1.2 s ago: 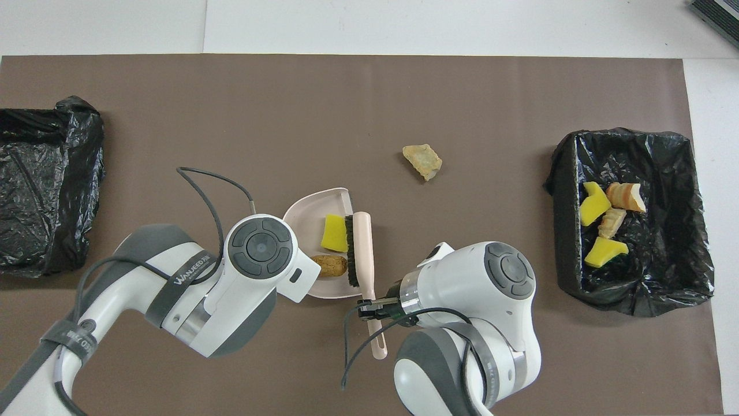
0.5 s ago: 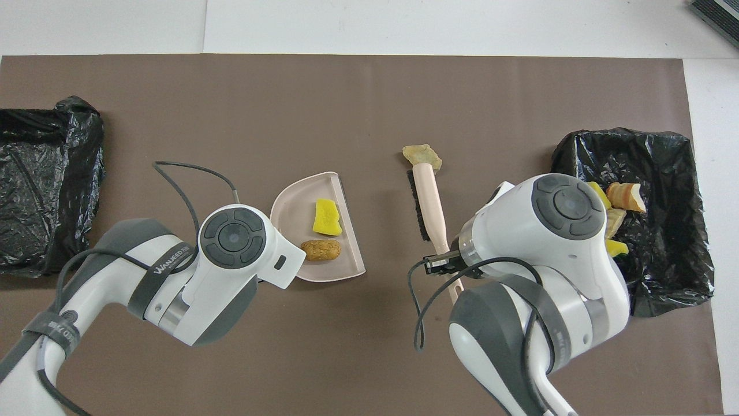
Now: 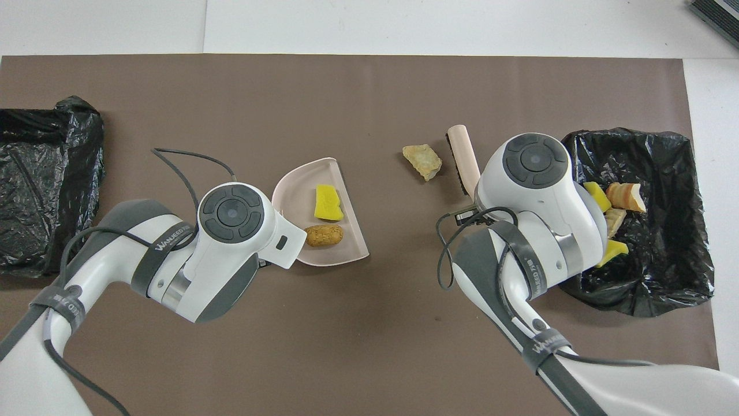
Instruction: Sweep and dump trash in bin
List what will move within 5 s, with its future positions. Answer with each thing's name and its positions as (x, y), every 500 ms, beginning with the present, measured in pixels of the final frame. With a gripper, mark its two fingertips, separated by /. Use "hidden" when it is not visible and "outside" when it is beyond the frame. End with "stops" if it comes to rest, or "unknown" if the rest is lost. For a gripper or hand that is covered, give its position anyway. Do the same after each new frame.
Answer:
pale pink dustpan: (309, 216) (308, 209) (303, 210) (286, 208) (212, 193) (92, 180) hidden hidden hidden hidden (39, 132)
pale pink hand brush: (473, 191) (401, 214) (377, 232) (391, 232) (394, 247) (362, 296) (347, 327) (344, 337) stops
striped bread piece: (423, 161) (365, 178) (330, 198) (302, 206) (230, 192) (106, 180) hidden hidden (20, 210) stops
yellow sponge piece: (328, 202) (326, 194) (304, 199) (275, 199) (200, 186) (72, 175) hidden hidden hidden (1, 198) (1, 197)
brown oval nugget: (323, 236) (325, 227) (314, 234) (288, 235) (213, 223) (89, 215) hidden hidden (20, 246) stops
robot's left gripper: (258, 238)/(253, 224) (259, 235)/(253, 222) (257, 236)/(252, 222) (239, 227)/(236, 213) (162, 207)/(160, 191) (12, 205)/(7, 188) outside outside outside outside outside
robot's right gripper: (490, 215)/(478, 218) (418, 237)/(407, 241) (374, 271)/(363, 277) (425, 259)/(413, 264) (409, 277)/(396, 280) (374, 336)/(360, 338) (353, 368)/(341, 370) (353, 371)/(340, 372) (357, 368)/(329, 371) (393, 329)/(342, 335) (461, 261)/(407, 272)

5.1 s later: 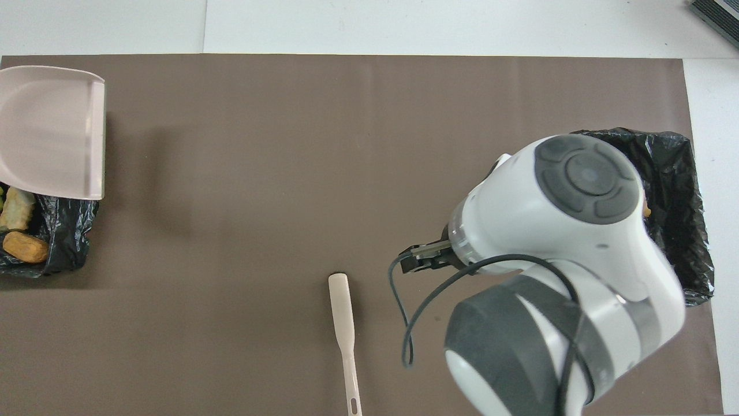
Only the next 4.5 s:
pale pink dustpan: (39, 132) (195, 112) (278, 128) (326, 147) (340, 153) stops
robot's left gripper: outside (135, 144)/(125, 130) (262, 171)/(247, 167) (329, 193)/(314, 192) (346, 188)/(330, 187) (337, 165)/(292, 164) (214, 145)/(158, 140) (66, 186)/outside (35, 208)/outside (33, 209)/outside
robot's right gripper: (475, 251)/(421, 262) (564, 208)/(506, 219) (634, 194)/(575, 196) (699, 189)/(638, 184) (688, 198)/(626, 193) stops

